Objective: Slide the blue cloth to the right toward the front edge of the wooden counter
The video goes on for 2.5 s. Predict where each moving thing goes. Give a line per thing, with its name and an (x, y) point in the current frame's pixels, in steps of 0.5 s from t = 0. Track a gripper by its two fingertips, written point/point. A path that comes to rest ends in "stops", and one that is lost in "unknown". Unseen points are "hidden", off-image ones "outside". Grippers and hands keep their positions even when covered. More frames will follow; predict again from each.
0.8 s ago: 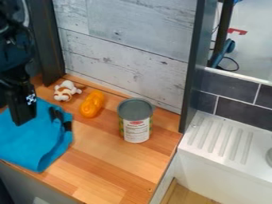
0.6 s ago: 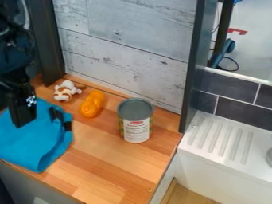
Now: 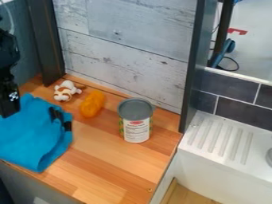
blue cloth: (28, 134) (28, 134) (28, 134) (36, 145) (59, 174) (77, 172)
black robot gripper: (7, 117)/(0, 101) (17, 126)/(2, 111) (27, 137)/(11, 122) (39, 151)/(23, 136) (65, 178)/(50, 160) (91, 174)/(71, 160)

